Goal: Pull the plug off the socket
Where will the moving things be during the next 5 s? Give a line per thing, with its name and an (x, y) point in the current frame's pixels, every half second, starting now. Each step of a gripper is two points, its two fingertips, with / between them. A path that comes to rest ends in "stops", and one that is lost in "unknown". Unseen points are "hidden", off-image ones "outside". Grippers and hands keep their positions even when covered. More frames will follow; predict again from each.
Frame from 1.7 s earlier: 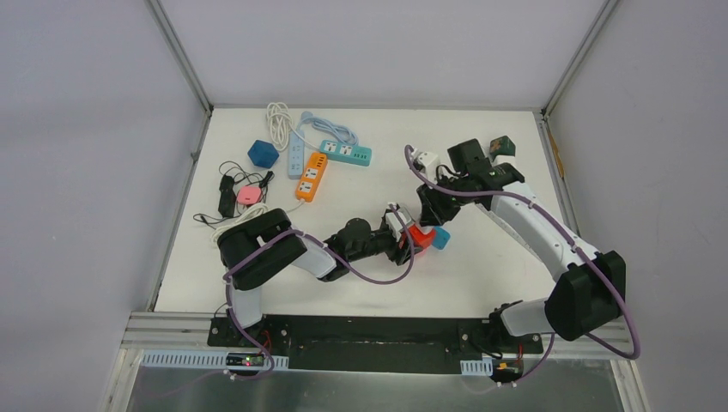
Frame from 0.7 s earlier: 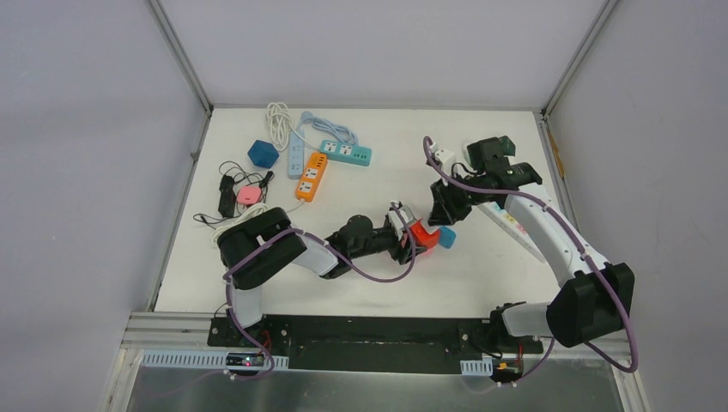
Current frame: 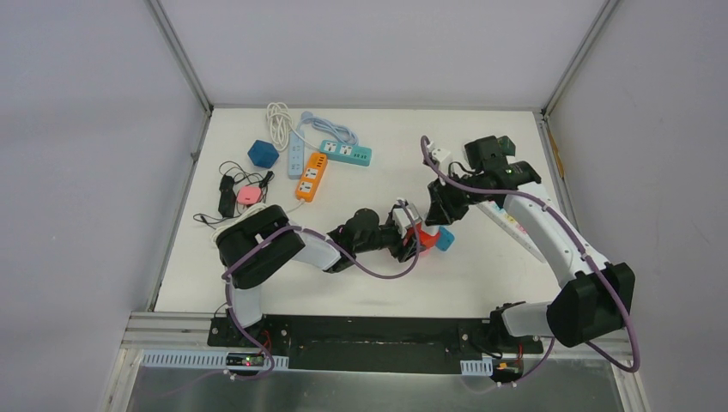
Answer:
white charger plug: (430, 228) (430, 228) (428, 228) (427, 228) (421, 225) (418, 222) (417, 221) (411, 220) (399, 217) hidden hidden
robot's left gripper: (413, 225)/(422, 241) (407, 224)/(419, 244) (401, 224)/(417, 249) (394, 224)/(412, 250) (391, 216)/(409, 243) (404, 204)/(423, 228) (414, 210)/(426, 224) (414, 215)/(422, 224) (387, 213)/(395, 220) (336, 223)/(347, 227) (305, 233)/(317, 233)
robot's right gripper: (427, 222)/(431, 217) (429, 221)/(434, 217) (427, 221)/(431, 217) (426, 220)/(430, 217) (422, 219)/(425, 216) (417, 216)/(420, 215) (416, 215)/(419, 214) (412, 215)/(422, 212) (420, 215)/(430, 212) stops

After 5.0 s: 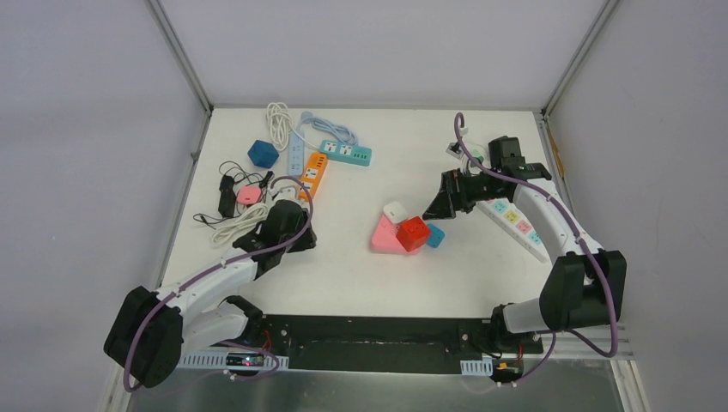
robot's left gripper: (303, 233)/(315, 233) (286, 242)/(298, 239) (277, 237)/(289, 234) (266, 239)/(291, 229) (262, 237)/(292, 223) (269, 242)/(299, 229) (304, 230)/(330, 226) (342, 219)/(362, 225) (352, 214)/(369, 219) (372, 231)/(389, 248) (378, 237)/(396, 261)

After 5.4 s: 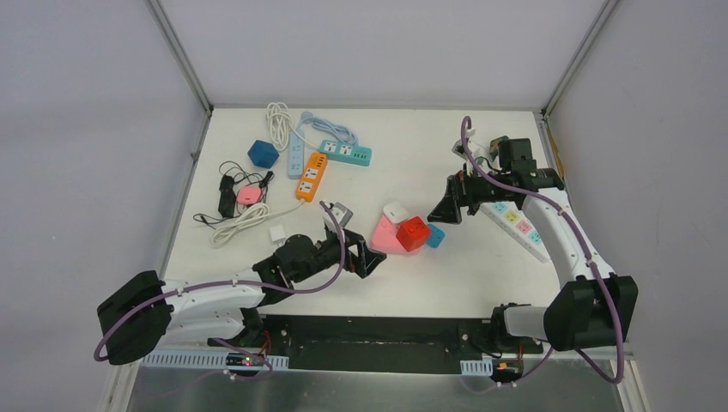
red cube socket: (413, 234) (413, 234) (414, 233) (415, 234) (415, 233) (415, 234) (390, 250) (381, 256) stops
blue plug adapter: (435, 236) (435, 236) (435, 236) (435, 236) (436, 237) (434, 238) (408, 255) (400, 262) stops
pink triangular socket: (390, 237) (390, 237) (390, 237) hidden (390, 237) (390, 237) (369, 249) (363, 255) stops
white rounded adapter: (395, 212) (395, 212) (395, 212) hidden hidden hidden hidden (378, 233) (376, 233) stops
robot's left gripper: (365, 233)/(387, 253) (379, 237)/(398, 261) (396, 228)/(419, 254) (399, 221)/(416, 249) (412, 214)/(426, 239) (416, 220)/(425, 237) (393, 236)/(399, 255) (383, 244)/(389, 263) stops
robot's right gripper: (429, 217)/(441, 205) (431, 216)/(445, 203) (433, 215)/(448, 203) (434, 214)/(449, 204) (435, 214)/(451, 204) (436, 213)/(452, 204) (436, 219)/(450, 206) (423, 256)/(425, 229) (400, 271)/(397, 242) (404, 269)/(406, 246) (404, 263)/(408, 244)

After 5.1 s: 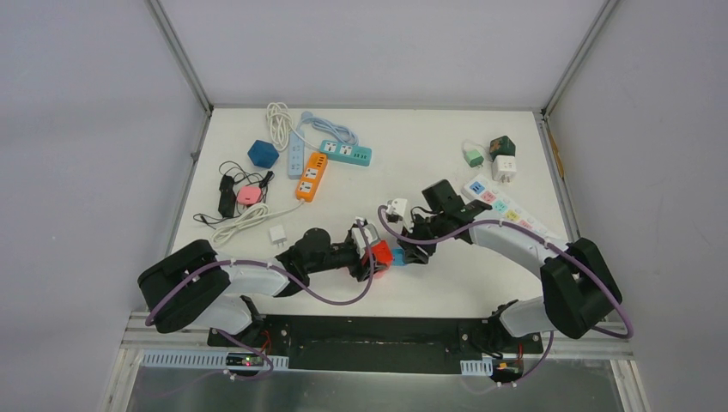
robot's right gripper: (404, 261)/(407, 246) (404, 260)/(405, 254) (400, 265)/(400, 260) (402, 268)/(402, 263) (404, 267)/(403, 262) (402, 269)/(401, 264) (403, 267)/(401, 262) (409, 269)/(407, 264) (399, 265)/(398, 260) (409, 264)/(408, 259) (402, 262)/(401, 257)

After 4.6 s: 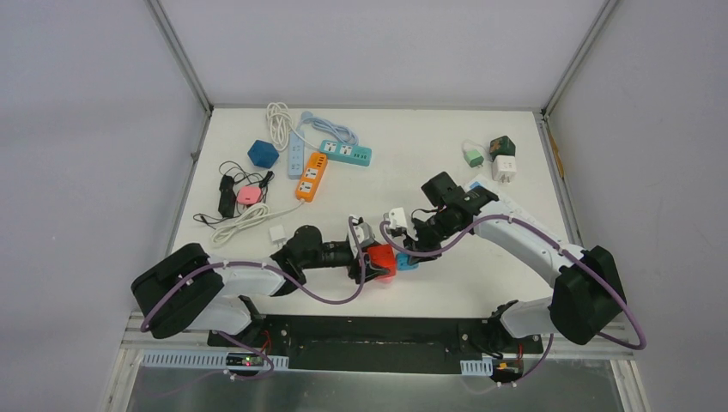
red cube socket: (381, 259) (373, 261) (373, 262) (371, 261) (368, 261) (365, 262) (364, 264) (364, 266) (364, 266) (370, 266) (393, 257)
blue plug adapter: (406, 261) (399, 261) (399, 262) (402, 263) (405, 265) (414, 253) (430, 222) (439, 200) (438, 182) stops
pink triangular socket: (366, 261) (358, 262) (358, 263) (355, 262) (352, 262) (349, 263) (347, 266) (347, 267) (347, 267) (353, 267) (375, 257)
white rounded adapter: (366, 236) (358, 236) (358, 237) (357, 236) (355, 236) (353, 236) (353, 238) (353, 240) (353, 240) (359, 239) (383, 231)
robot's left gripper: (385, 244)/(390, 263) (379, 244)/(384, 263) (379, 245)/(384, 265) (381, 245)/(385, 265) (374, 244)/(378, 263) (372, 246)/(377, 265) (370, 251)/(374, 270) (371, 252)/(374, 272) (372, 252)/(375, 272) (377, 252)/(379, 271) (403, 245)/(402, 265)
robot's right gripper: (409, 263)/(408, 258) (404, 263)/(403, 259) (404, 264)/(402, 259) (407, 264)/(405, 259) (409, 267)/(407, 263) (417, 259)/(416, 254) (438, 218)/(441, 216) (445, 206)/(448, 205) (438, 174)/(451, 175) (451, 164)/(469, 158) (439, 210)/(449, 192)

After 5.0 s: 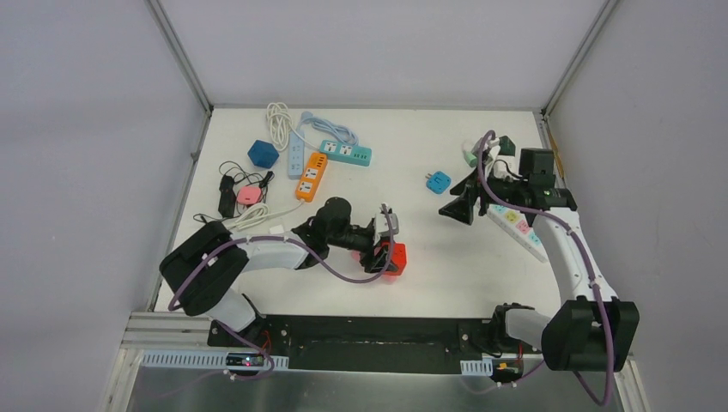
robot's left gripper: (402, 246)/(401, 265) (408, 243)/(407, 263) (405, 242)/(406, 262) (404, 244)/(406, 265) (397, 249)/(400, 273) (391, 248)/(397, 281) (389, 246)/(394, 280) (384, 244)/(392, 277) (373, 236)/(396, 254) (382, 237)/(418, 248) (386, 239)/(419, 248)

